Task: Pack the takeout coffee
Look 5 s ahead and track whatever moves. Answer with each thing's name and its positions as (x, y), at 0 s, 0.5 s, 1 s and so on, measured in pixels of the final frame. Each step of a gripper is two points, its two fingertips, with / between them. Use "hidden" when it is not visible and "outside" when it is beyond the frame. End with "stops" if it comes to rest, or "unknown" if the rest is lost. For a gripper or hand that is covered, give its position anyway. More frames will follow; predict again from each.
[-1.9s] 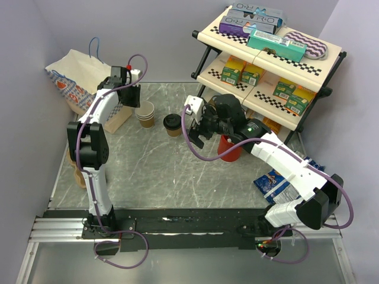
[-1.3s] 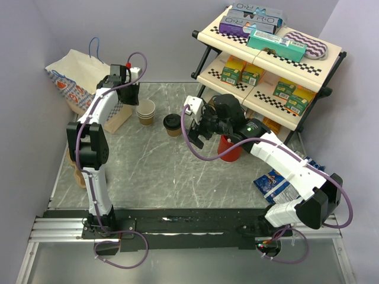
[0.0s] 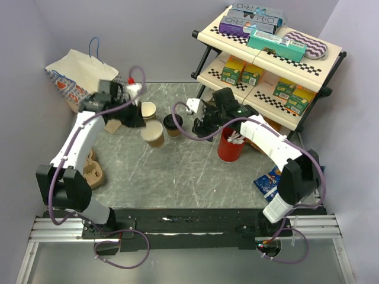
brown paper cup: (153, 134) (160, 160) stops
black cup lid: hidden hidden hidden hidden hidden hidden hidden hidden (185, 122) (176, 120) (173, 121)
robot's left gripper: (146, 125)/(146, 125) (155, 150)/(155, 150) (154, 149)/(156, 150) (152, 148)/(156, 150) (152, 146)/(156, 148) (151, 145)/(156, 147) (151, 145)/(156, 147) (146, 136)/(154, 144) (152, 115)/(156, 134) (169, 114)/(168, 131) (173, 113)/(171, 126)
robot's right gripper: (198, 137)/(202, 119) (201, 132)/(197, 118) (206, 133)/(202, 123) (208, 132)/(205, 126) (209, 133)/(207, 129) (208, 131)/(208, 130) (207, 128)/(207, 127) (198, 122)/(198, 121) (184, 131)/(184, 131) (179, 131)/(179, 131) (178, 130)/(178, 130)

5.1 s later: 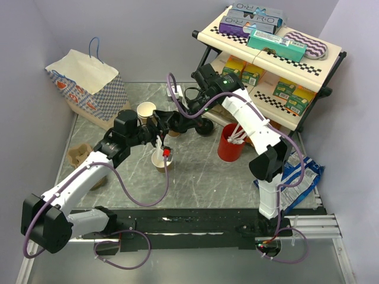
black cup lid: (173, 121) (173, 122) (172, 123) (168, 127) (163, 150) (160, 152) (160, 154) (159, 157) stops
robot's left gripper: (173, 114)/(171, 126) (174, 117)/(172, 122) (171, 123)/(170, 126) (160, 129)/(161, 132) (158, 157)/(159, 157) (156, 158)/(157, 157) (155, 160)/(156, 158) (153, 164)/(155, 161) (150, 162)/(155, 158) (150, 159)/(156, 157) (151, 158)/(158, 156)
robot's right gripper: (178, 131)/(178, 131) (178, 133)/(178, 133) (179, 134)/(177, 124) (184, 132)/(189, 113) (176, 141)/(183, 129) (172, 147)/(180, 139) (168, 152)/(176, 145) (165, 154)/(173, 148) stops

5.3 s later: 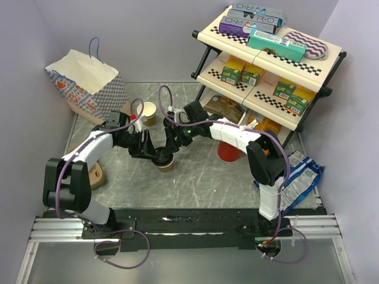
robot's left gripper: (151, 158)/(158, 156) (154, 158)/(161, 157) (154, 158)/(161, 157) (154, 158)/(161, 157) (156, 160)/(162, 157) (157, 161)/(162, 157) (158, 162)/(162, 156) (154, 157)/(162, 150) (143, 149)/(157, 150) (159, 170)/(159, 170) (168, 174)/(168, 174)
robot's right gripper: (164, 154)/(174, 148) (164, 154)/(174, 148) (166, 160)/(174, 155) (169, 159)/(174, 158) (170, 158)/(174, 158) (171, 157)/(175, 160) (171, 158)/(175, 160) (170, 151)/(177, 150) (174, 145)/(181, 138) (179, 131)/(186, 120) (182, 120)/(190, 110)

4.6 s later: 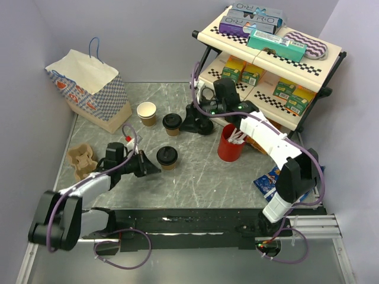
brown paper cup: (167, 158) (167, 158) (174, 145) (179, 135) (181, 133) (181, 133) (184, 132) (187, 131) stops
black cup lid: (167, 155) (167, 155) (173, 142) (179, 132) (180, 129) (180, 129) (183, 129) (186, 128) stops
robot's left gripper: (161, 171)/(161, 171) (169, 173)/(169, 173) (174, 158)/(174, 158) (177, 145)/(177, 145) (177, 143)/(177, 143) (173, 145)/(173, 145) (173, 143)/(173, 143) (181, 143)/(181, 143) (182, 140)/(182, 140) (170, 145)/(174, 143) (125, 132)/(139, 134)
robot's right gripper: (179, 129)/(187, 118) (183, 119)/(192, 109) (189, 118)/(197, 109) (189, 117)/(198, 109) (189, 117)/(198, 108) (189, 116)/(199, 108) (190, 118)/(199, 109) (189, 118)/(199, 110) (189, 118)/(199, 110) (191, 120)/(200, 110) (196, 119)/(207, 106)

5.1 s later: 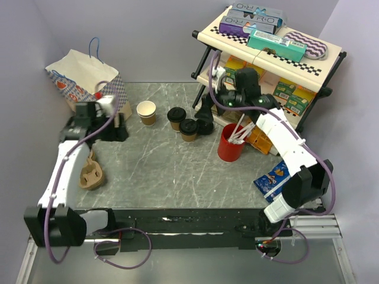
robot's left gripper: (113, 134)/(129, 135) (88, 142)/(102, 136) (85, 141)/(100, 134) (85, 144)/(100, 138) (83, 152)/(99, 147) (73, 155)/(91, 150) (73, 164)/(87, 159) (74, 163)/(87, 158) (77, 164)/(88, 160) (78, 165)/(88, 161) (80, 165)/(87, 162)
robot's right gripper: (195, 115)/(206, 102) (183, 82)/(196, 72) (215, 19)/(222, 25) (224, 6)/(229, 16) (209, 50)/(218, 54) (185, 122)/(198, 112) (184, 122)/(196, 111) (183, 122)/(195, 112) (181, 123)/(194, 113) stops

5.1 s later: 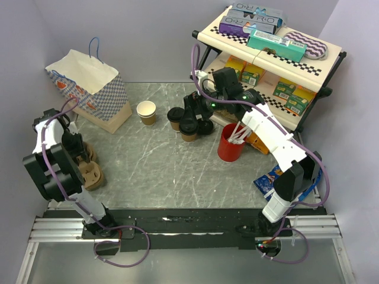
cardboard cup carrier: (85, 165) (84, 166) (83, 166) (81, 167) (107, 163) (118, 165) (115, 172) stops
robot's left gripper: (80, 164)/(87, 162) (71, 157)/(79, 155) (74, 159)/(82, 157) (76, 166)/(84, 165) (105, 156)/(111, 158) (115, 165)/(121, 166) (113, 170)/(119, 171) (113, 147)/(123, 150) (100, 79)/(118, 85) (101, 85)/(107, 86) (104, 85)/(104, 85)
robot's right gripper: (180, 123)/(192, 114) (180, 124)/(191, 113) (150, 103)/(156, 84) (133, 98)/(139, 79) (149, 112)/(155, 95) (181, 104)/(194, 86) (184, 111)/(197, 93) (186, 110)/(198, 91) (190, 112)/(203, 94) (197, 112)/(211, 96) (197, 112)/(211, 97)

